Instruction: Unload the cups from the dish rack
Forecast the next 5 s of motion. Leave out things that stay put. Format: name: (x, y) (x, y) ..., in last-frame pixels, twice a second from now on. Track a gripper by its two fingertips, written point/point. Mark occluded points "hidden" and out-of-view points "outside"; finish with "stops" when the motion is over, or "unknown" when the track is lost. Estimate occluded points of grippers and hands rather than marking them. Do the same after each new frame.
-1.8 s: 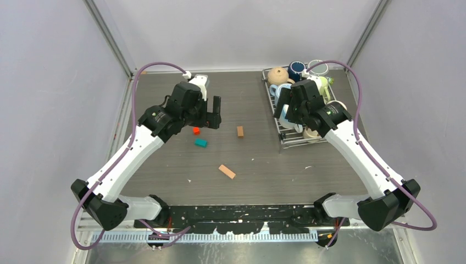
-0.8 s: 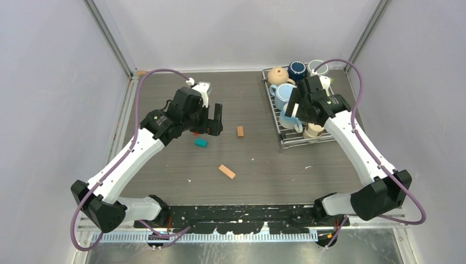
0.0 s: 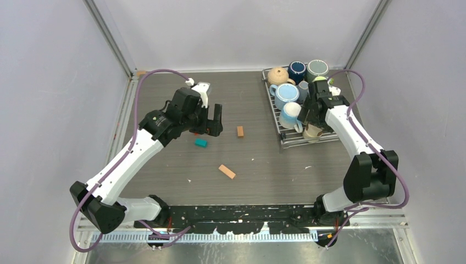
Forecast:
small cream cup with brown patch: (313, 131) (312, 132) (315, 131) (320, 129) (312, 125) (283, 117) (255, 108) (231, 100) (224, 99) stops
robot's left gripper: (200, 124)/(222, 128) (198, 123)/(221, 127) (198, 124)/(221, 128) (197, 124)/(219, 128) (196, 124)/(218, 127) (193, 125)/(215, 126) (196, 125)/(216, 120) (205, 115)/(216, 104) (214, 98)/(217, 90) (218, 94)/(218, 91) (219, 96)/(219, 96)
robot's right gripper: (305, 122)/(326, 130) (307, 125)/(324, 132) (311, 123)/(328, 131) (316, 120)/(332, 128) (317, 118)/(334, 127) (289, 118)/(308, 123) (252, 109)/(269, 114) (231, 91)/(242, 100) (223, 92)/(229, 103) (223, 89)/(227, 101) (224, 92)/(231, 106)

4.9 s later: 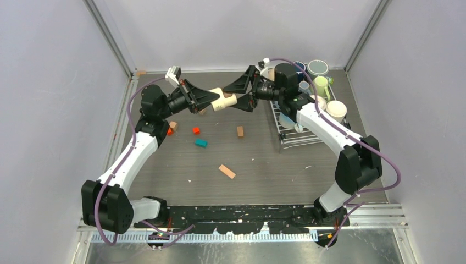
small cream cup with brown patch: (224, 99) (215, 107) (192, 124) (169, 140) (158, 150) (154, 154) stops
robot's left gripper: (219, 96)/(219, 95) (212, 106)/(212, 105) (188, 126)/(189, 126) (175, 137)/(175, 137) (163, 148)/(163, 148) (161, 151)/(162, 150) (160, 151)/(166, 148) (155, 147)/(170, 138) (156, 142)/(176, 131) (184, 138)/(205, 135) (199, 139)/(218, 140)
robot's right gripper: (224, 90)/(229, 104) (237, 100)/(252, 111) (248, 105)/(266, 113) (252, 107)/(272, 114) (253, 109)/(273, 116) (253, 110)/(273, 116) (253, 110)/(273, 116) (254, 110)/(274, 116) (260, 108)/(281, 114) (271, 105)/(292, 114) (293, 107)/(313, 119)

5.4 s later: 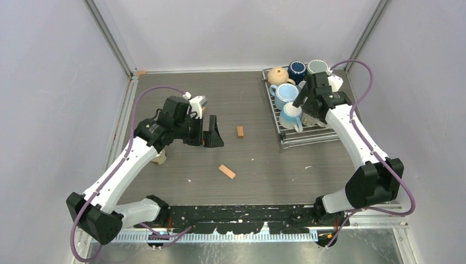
blue and white gradient mug: (291, 116) (291, 116) (291, 116) (291, 116) (291, 116) (291, 116) (291, 116) (291, 116) (290, 115) (290, 112) (284, 107)
robot's left gripper: (204, 141)/(223, 143) (207, 143)/(226, 146) (209, 145)/(227, 148) (209, 145)/(228, 148) (210, 145)/(228, 149) (210, 145)/(228, 149) (210, 145)/(228, 149) (210, 146)/(228, 149) (209, 145)/(228, 148) (211, 143)/(230, 145) (213, 134)/(233, 134)
robot's right gripper: (300, 106)/(320, 117) (305, 97)/(326, 106) (304, 100)/(325, 109) (289, 114)/(310, 121) (282, 120)/(302, 125) (277, 123)/(296, 127) (283, 124)/(295, 126) (289, 125)/(292, 125) (290, 126)/(294, 126) (290, 124)/(294, 124) (290, 116)/(295, 116)

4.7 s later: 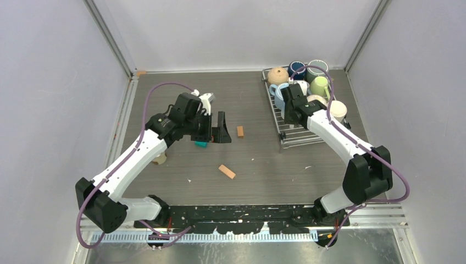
blue and white gradient mug: (290, 111) (279, 104) (250, 103) (234, 108) (227, 104) (225, 102) (216, 107) (207, 111) (190, 133) (180, 142) (178, 141)
robot's left gripper: (212, 139)/(231, 140) (215, 130)/(234, 129) (220, 115)/(232, 105) (223, 112)/(229, 99) (222, 101)/(222, 92) (222, 98)/(220, 95) (221, 101)/(220, 100) (209, 105)/(210, 104) (192, 132)/(193, 131) (188, 142)/(190, 142) (187, 140)/(188, 139)
robot's right gripper: (291, 119)/(295, 119) (280, 114)/(284, 114) (251, 113)/(254, 114) (235, 118)/(238, 119) (228, 114)/(230, 115) (225, 113)/(227, 115) (221, 113)/(227, 120) (231, 120)/(245, 126) (241, 124)/(259, 129) (243, 124)/(262, 127) (245, 123)/(264, 126)

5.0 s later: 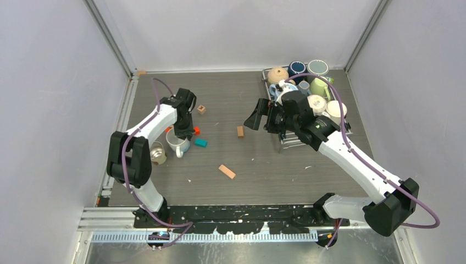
robot's left gripper: (187, 140)/(188, 139) (185, 138)/(186, 138) (182, 138)/(186, 137) (178, 131)/(191, 128) (186, 123)/(206, 120) (203, 130)/(221, 130) (209, 133)/(226, 135) (210, 134)/(227, 136) stops
robot's right gripper: (245, 123)/(264, 126) (246, 124)/(265, 127) (247, 124)/(266, 127) (250, 125)/(270, 128) (259, 122)/(280, 126) (292, 108)/(314, 116) (318, 100)/(337, 113) (320, 96)/(335, 110) (318, 102)/(333, 116) (315, 104)/(330, 118) (311, 105)/(324, 118)

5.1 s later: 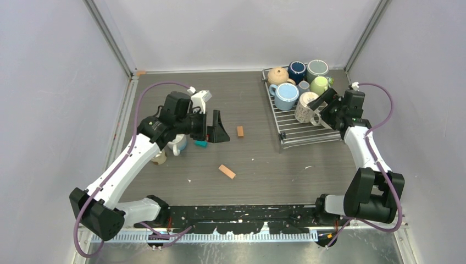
tall patterned cream mug: (307, 108) (306, 107) (304, 107) (304, 107) (304, 107) (304, 107) (303, 107) (302, 108) (305, 107) (305, 102) (301, 101)
robot's left gripper: (212, 135)/(229, 138) (213, 136)/(230, 139) (213, 136)/(230, 139) (213, 137)/(230, 140) (213, 137)/(230, 140) (213, 138)/(230, 140) (213, 138)/(230, 140) (212, 138)/(230, 140) (212, 138)/(230, 139) (215, 135)/(232, 134) (222, 126)/(238, 121)
robot's right gripper: (309, 105)/(323, 118) (308, 106)/(324, 118) (295, 108)/(312, 117) (293, 113)/(312, 120) (297, 116)/(313, 122) (296, 118)/(308, 121) (296, 118)/(306, 120) (299, 120)/(303, 121) (301, 120)/(306, 121) (306, 116)/(311, 117) (290, 116)/(295, 117)

